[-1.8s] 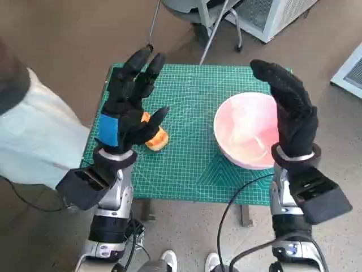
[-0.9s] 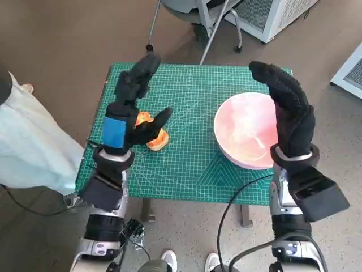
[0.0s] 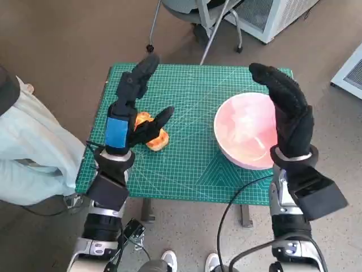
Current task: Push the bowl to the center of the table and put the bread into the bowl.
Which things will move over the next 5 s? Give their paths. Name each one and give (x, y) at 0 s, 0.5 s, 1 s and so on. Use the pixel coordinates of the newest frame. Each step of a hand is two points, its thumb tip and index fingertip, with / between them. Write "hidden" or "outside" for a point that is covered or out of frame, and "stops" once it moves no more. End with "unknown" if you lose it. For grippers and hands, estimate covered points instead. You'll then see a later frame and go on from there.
pink bowl: (256, 130) (256, 130) (256, 130) (255, 130) (250, 131) (238, 129) (222, 125) (218, 124) stops
left robot hand: (173, 108)/(156, 56) (174, 110)/(159, 58) (171, 110)/(156, 60) (168, 110)/(153, 60) (164, 110)/(149, 60) (160, 112)/(145, 62) (154, 116)/(138, 66) (145, 119)/(135, 72) (139, 123)/(144, 84) (132, 127)/(153, 97) (132, 134)/(159, 109)
right robot hand: (273, 96)/(251, 67) (287, 99)/(266, 67) (323, 110)/(316, 84) (337, 117)/(334, 97) (319, 118)/(307, 107) (303, 109)/(284, 104) (295, 92)/(273, 87) (293, 87)/(270, 78) (288, 90)/(264, 70) (284, 92)/(258, 61) (281, 97)/(255, 62)

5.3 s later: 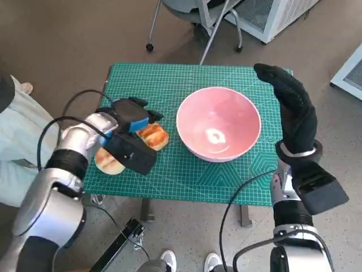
oblong golden bread roll: (150, 131) (150, 131) (148, 129) (146, 97) (169, 66) (201, 82) (217, 110) (219, 125) stops
left robot hand: (135, 139)/(162, 116) (139, 144)/(170, 128) (139, 142)/(166, 123) (136, 110)/(163, 86) (165, 87)/(192, 53) (196, 103)/(225, 74) (205, 121)/(236, 93) (186, 126)/(222, 90) (148, 142)/(187, 96) (110, 167)/(141, 120) (103, 171)/(133, 129)
right robot hand: (279, 100)/(256, 67) (279, 103)/(255, 70) (278, 105)/(254, 73) (280, 105)/(255, 73) (281, 105)/(257, 73) (282, 107)/(258, 74) (284, 109)/(260, 77) (284, 114)/(261, 81) (283, 117)/(259, 84) (282, 113)/(258, 81) (282, 113)/(257, 81)

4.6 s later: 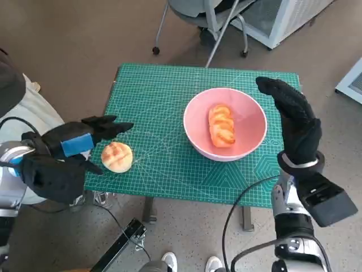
oblong golden bread roll: (222, 126) (218, 126) (215, 127) (213, 127) (214, 127) (213, 127) (209, 126) (210, 127) (212, 127) stops
round pale bun: (117, 157) (116, 156) (114, 155) (116, 147) (126, 113) (163, 82) (204, 101) (199, 119) (196, 124) (197, 127) (197, 130)
left robot hand: (102, 172)/(132, 125) (104, 171)/(133, 130) (105, 169)/(135, 135) (110, 162)/(136, 133) (123, 130)/(144, 100) (160, 99)/(184, 68) (197, 116)/(230, 87) (203, 126)/(233, 80) (200, 120)/(218, 64) (186, 113)/(193, 58) (175, 108)/(173, 53)
right robot hand: (282, 113)/(257, 80) (281, 113)/(257, 81) (281, 114)/(256, 81) (282, 114)/(257, 81) (283, 114)/(258, 81) (282, 114)/(257, 80) (285, 113)/(259, 80) (291, 112)/(266, 79) (292, 106)/(268, 73) (291, 99)/(268, 64) (290, 92)/(268, 57)

